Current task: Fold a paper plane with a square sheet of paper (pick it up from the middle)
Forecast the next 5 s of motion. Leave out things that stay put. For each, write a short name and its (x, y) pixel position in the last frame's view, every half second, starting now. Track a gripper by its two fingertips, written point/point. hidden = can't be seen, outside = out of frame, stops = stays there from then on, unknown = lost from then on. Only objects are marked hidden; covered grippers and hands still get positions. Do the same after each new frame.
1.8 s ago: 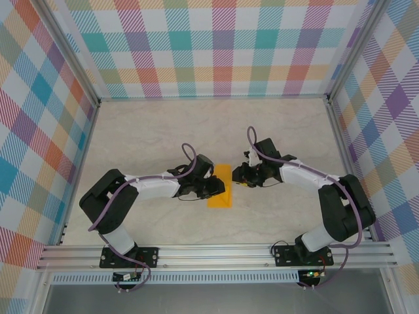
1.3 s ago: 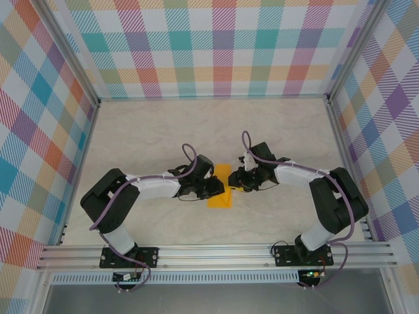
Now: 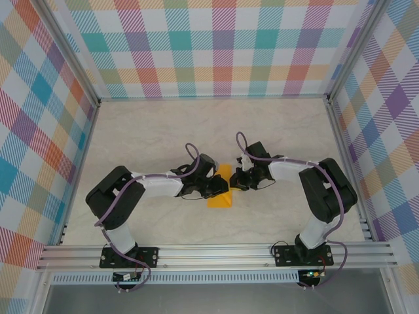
robot's right gripper: (229, 187)/(230, 187) (229, 187)/(230, 188) (229, 187)/(230, 188) (228, 187)/(229, 188) (229, 188)/(230, 188) (229, 188)/(230, 188) (229, 187)/(230, 188) (229, 186)/(231, 187) (233, 180)/(236, 181) (228, 203)/(230, 203) (228, 205)/(229, 206)

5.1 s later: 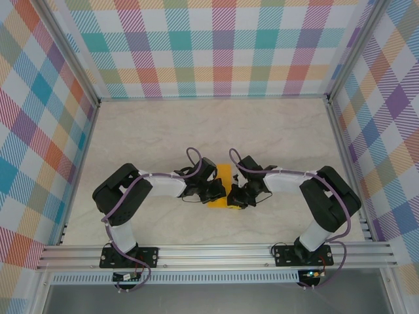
robot's left gripper: (225, 197)/(225, 197) (225, 197)/(225, 197) (225, 197)/(225, 197) (225, 197)/(225, 197) (225, 197)/(225, 197) (223, 195)/(223, 195) (217, 192)/(218, 191) (213, 187)/(213, 187) (196, 175)/(196, 175) (210, 184)/(211, 184) (216, 189)/(216, 189)

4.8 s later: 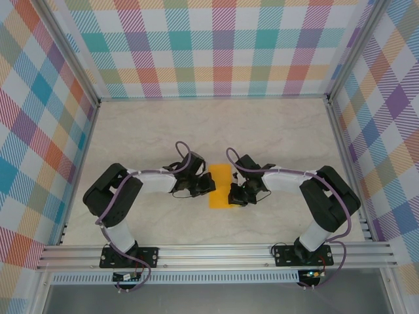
robot's left gripper: (215, 189)/(215, 189) (217, 187)/(217, 187) (216, 188)/(216, 188) (216, 188)/(216, 188) (215, 187)/(215, 187) (214, 187)/(214, 187) (214, 187)/(214, 187) (210, 183)/(214, 182) (200, 187)/(210, 182) (203, 188)/(213, 182) (207, 188)/(217, 182)
robot's right gripper: (231, 204)/(232, 204) (232, 204)/(233, 204) (226, 195)/(227, 195) (222, 197)/(223, 197) (224, 199)/(225, 200) (230, 205)/(231, 205) (239, 212)/(241, 212) (227, 191)/(228, 191) (222, 182)/(230, 183) (224, 186)/(229, 186) (228, 186)/(229, 186)

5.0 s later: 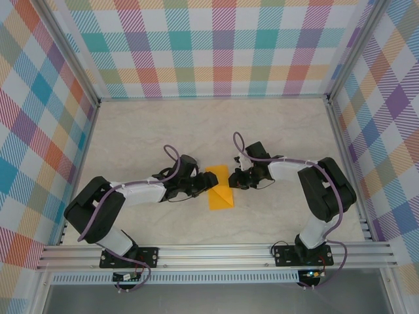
orange folded paper: (219, 187) (219, 187) (219, 187) (219, 187) (219, 187) (210, 169) (162, 150) (174, 152) (187, 155) (198, 168) (200, 171)
robot's left gripper: (207, 188)/(217, 182) (210, 192)/(217, 188) (214, 189)/(217, 187) (214, 187)/(218, 185) (215, 186)/(216, 186) (206, 164)/(207, 164) (174, 148)/(174, 148) (181, 158)/(181, 158) (199, 169)/(199, 169) (205, 173)/(216, 176) (189, 166)/(202, 164)
robot's right gripper: (228, 186)/(229, 187) (228, 186)/(230, 186) (230, 185)/(231, 186) (229, 185)/(231, 186) (229, 178)/(236, 179) (243, 165)/(261, 169) (250, 168)/(271, 173) (256, 170)/(277, 177) (258, 171)/(280, 179) (259, 171)/(280, 180) (237, 168)/(254, 173)

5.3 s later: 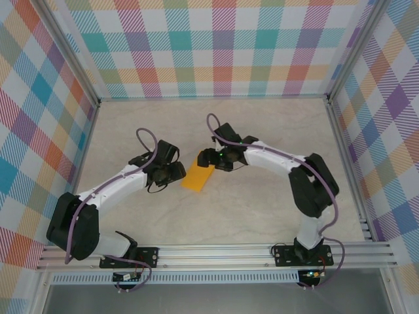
orange folded paper: (200, 171) (200, 174) (207, 179) (214, 184) (219, 188) (219, 188) (219, 188) (219, 188) (221, 188) stops
robot's left gripper: (168, 177)/(181, 172) (161, 183)/(174, 176) (162, 184)/(177, 176) (174, 182)/(185, 176) (203, 190)/(205, 189) (204, 193)/(206, 192) (202, 193)/(205, 192) (200, 194)/(203, 193) (207, 190)/(210, 189) (214, 190)/(216, 189) (215, 192)/(216, 191)
robot's right gripper: (201, 164)/(216, 166) (192, 168)/(206, 171) (197, 175)/(211, 176) (212, 188)/(227, 188) (209, 185)/(216, 187) (222, 184)/(233, 189) (223, 199)/(233, 206) (217, 202)/(223, 208) (228, 205)/(228, 205) (228, 203)/(229, 203) (228, 206)/(231, 209)

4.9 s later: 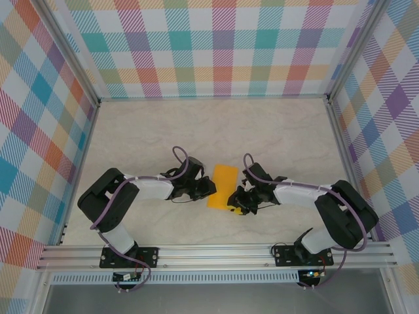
robot's left gripper: (214, 192)/(216, 191) (215, 192)/(216, 191) (214, 190)/(216, 189) (217, 183)/(219, 182) (217, 184)/(219, 184) (215, 181)/(217, 180) (207, 186)/(209, 185) (210, 189)/(211, 188) (212, 192)/(214, 191) (213, 194)/(215, 194) (214, 197)/(215, 197)
robot's right gripper: (228, 207)/(231, 210) (228, 205)/(229, 205) (226, 198)/(226, 198) (227, 199)/(227, 199) (222, 193)/(223, 194) (221, 192)/(221, 192) (217, 188)/(218, 188) stops

